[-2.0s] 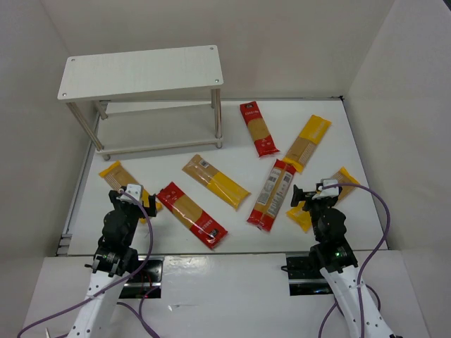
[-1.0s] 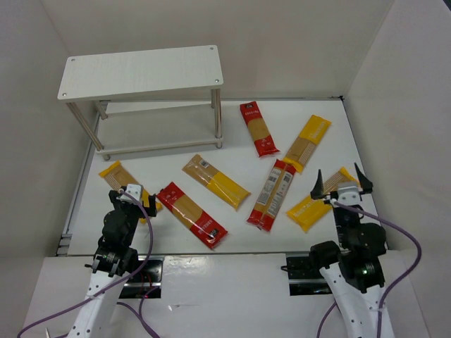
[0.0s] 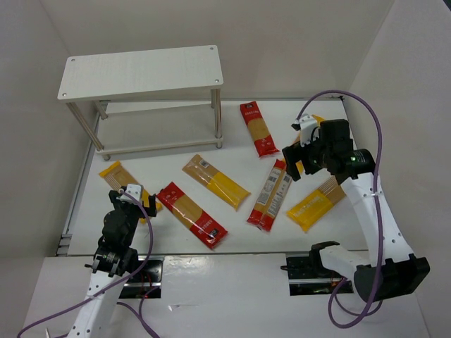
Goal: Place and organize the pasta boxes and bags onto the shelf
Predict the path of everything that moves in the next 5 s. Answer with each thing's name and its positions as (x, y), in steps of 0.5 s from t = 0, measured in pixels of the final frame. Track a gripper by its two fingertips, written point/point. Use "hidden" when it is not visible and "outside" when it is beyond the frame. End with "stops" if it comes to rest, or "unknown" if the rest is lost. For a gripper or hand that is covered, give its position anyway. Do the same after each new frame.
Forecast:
red spaghetti bag: (259, 129) (259, 129) (259, 129) (259, 129) (259, 129) (259, 129) (259, 129) (258, 129) (255, 126) (261, 137) (270, 142)
robot's left gripper: (129, 190)/(154, 194) (130, 190)/(154, 194) (130, 190)/(154, 194) (130, 190)/(154, 194) (109, 174)/(138, 176) (64, 130)/(98, 119) (105, 151)/(134, 151) (108, 156)/(136, 155) (112, 156)/(139, 156) stops
robot's right gripper: (287, 170)/(309, 158) (274, 158)/(295, 150) (262, 148)/(280, 141) (256, 145)/(274, 138) (255, 145)/(272, 139) (255, 149)/(273, 142) (255, 151)/(273, 144) (253, 146)/(270, 139) (256, 138)/(262, 135) (264, 150)/(271, 147) (275, 151)/(281, 149)

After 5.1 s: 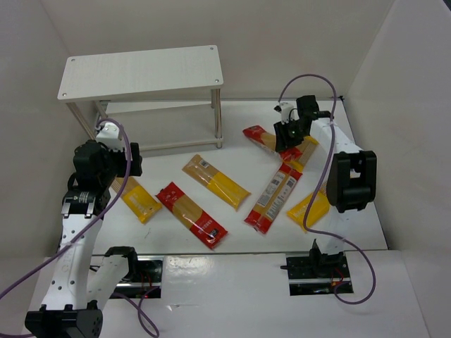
red spaghetti bag: (272, 143) (271, 146) (271, 148) (277, 167) (277, 167) (277, 167) (277, 167) (277, 167) (277, 164) (270, 160) (244, 154)
robot's right gripper: (276, 150)/(282, 147) (276, 149)/(281, 147) (279, 146)/(283, 143) (280, 146)/(280, 146) (275, 171)/(290, 155) (273, 173)/(285, 156) (270, 176)/(278, 158) (269, 178)/(278, 161) (271, 164)/(274, 158) (265, 163)/(269, 158) (236, 160)/(241, 154)

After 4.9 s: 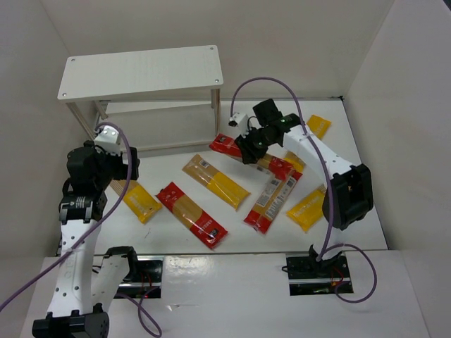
red spaghetti bag: (252, 156) (218, 143) (200, 158) (190, 155) (185, 134) (185, 132) (189, 126) (194, 127) (200, 119) (201, 118) (207, 119)
robot's left gripper: (111, 155)/(138, 160) (79, 162)/(109, 158) (61, 169)/(92, 160) (59, 171)/(90, 162) (59, 171)/(90, 162) (62, 170)/(93, 161) (65, 169)/(96, 162) (68, 169)/(98, 162) stops
robot's right gripper: (243, 163)/(248, 156) (210, 149)/(216, 142) (192, 163)/(199, 157) (193, 161)/(200, 156) (175, 131)/(183, 127) (185, 140)/(191, 135) (186, 126)/(192, 121) (192, 126)/(196, 121) (198, 117)/(201, 113) (197, 117)/(204, 108) (198, 115)/(207, 106)

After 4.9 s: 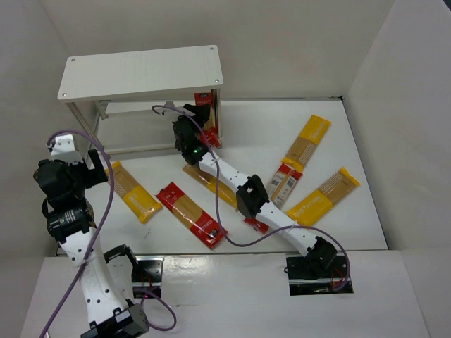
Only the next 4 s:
robot's left gripper: (69, 169)/(99, 162) (69, 168)/(100, 162) (70, 168)/(101, 162) (74, 166)/(104, 162) (82, 166)/(111, 164) (82, 167)/(111, 165) (80, 171)/(109, 168) (81, 173)/(111, 171) (81, 173)/(112, 171)
robot's right gripper: (199, 114)/(208, 105) (180, 126)/(189, 115) (168, 145)/(176, 130) (166, 161)/(175, 141) (200, 154)/(212, 129) (261, 168)/(277, 152) (305, 165)/(332, 163) (316, 163)/(342, 163) (317, 164)/(344, 165)

